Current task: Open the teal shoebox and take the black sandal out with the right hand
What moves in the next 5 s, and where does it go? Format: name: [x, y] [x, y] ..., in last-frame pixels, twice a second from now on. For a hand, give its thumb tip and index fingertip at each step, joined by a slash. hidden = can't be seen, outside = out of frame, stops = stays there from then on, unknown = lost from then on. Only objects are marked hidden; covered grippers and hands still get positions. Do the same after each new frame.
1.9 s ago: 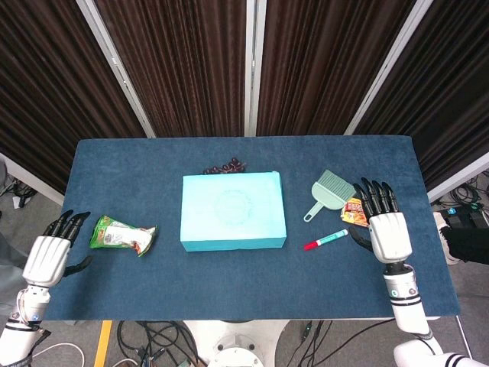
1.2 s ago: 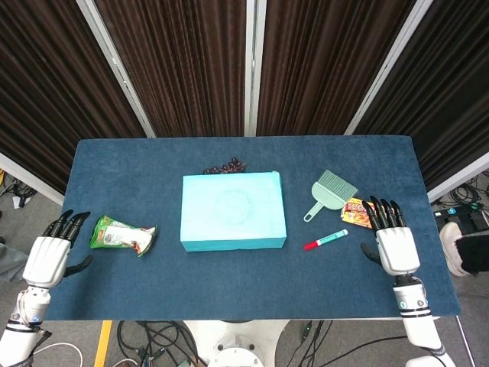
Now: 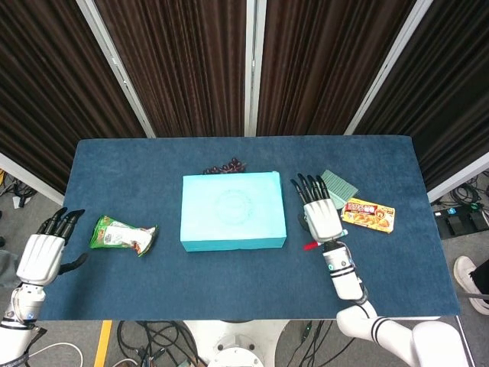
teal shoebox: [233, 211] [229, 212] [226, 212] [222, 212] [222, 213] [222, 213] [219, 212] [218, 212] [217, 210] [220, 204] [234, 187]
left robot hand: [86, 254]/[85, 210] [84, 254]/[83, 210] [85, 254]/[83, 210] [84, 254]/[82, 211] [85, 255]/[83, 211] [83, 252]/[80, 209] [77, 250]/[75, 207] [78, 250]/[75, 208] [81, 251]/[79, 209] stops
right robot hand: [299, 214]/[291, 180] [284, 218]/[273, 184] [274, 234]/[262, 196] [267, 242]/[254, 203] [284, 233]/[267, 195] [280, 226]/[263, 190] [273, 224]/[255, 189] [271, 221]/[258, 197] [272, 216]/[266, 198] [278, 210]/[275, 188] [281, 192]/[292, 180]

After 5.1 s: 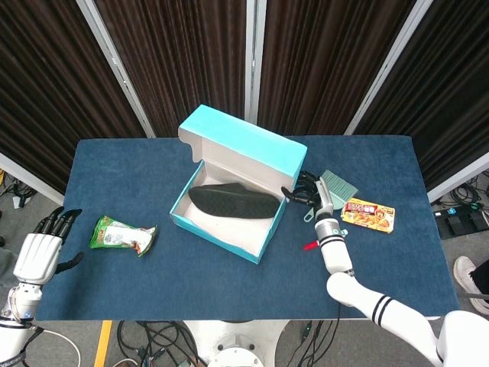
black sandal: [233, 201] [233, 201] [231, 201] [231, 201] [231, 201] [231, 201] [231, 201] [231, 203] [235, 208] [233, 201] [244, 191]
left robot hand: [83, 252]/[82, 209] [84, 253]/[84, 210] [85, 254]/[84, 211] [84, 254]/[83, 210] [80, 252]/[78, 209] [74, 252]/[70, 208] [68, 252]/[63, 208] [68, 252]/[63, 208] [67, 252]/[61, 208] [69, 251]/[64, 207] [74, 251]/[70, 207]
right robot hand: [282, 187]/[296, 178] [290, 180]/[307, 156] [308, 171]/[329, 138] [269, 201]/[275, 157] [246, 216]/[226, 168] [233, 215]/[210, 172] [225, 214]/[206, 176] [223, 216]/[205, 183] [224, 215]/[213, 193] [224, 207]/[211, 182] [239, 198]/[222, 169]

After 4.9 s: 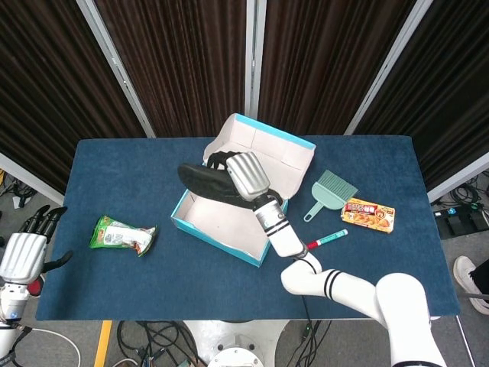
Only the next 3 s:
black sandal: [228, 188] [304, 204] [350, 215] [346, 224] [337, 216] stops
left robot hand: [72, 251]/[67, 207] [81, 251]/[79, 208] [84, 252]/[83, 209] [83, 252]/[81, 209] [84, 253]/[82, 209] [85, 254]/[83, 210] [84, 256]/[82, 213]
right robot hand: [225, 196]/[208, 166] [294, 208]/[279, 182] [336, 217]/[325, 193] [332, 225]/[320, 202] [329, 234]/[314, 191] [355, 236]/[350, 189] [384, 264]/[385, 219]

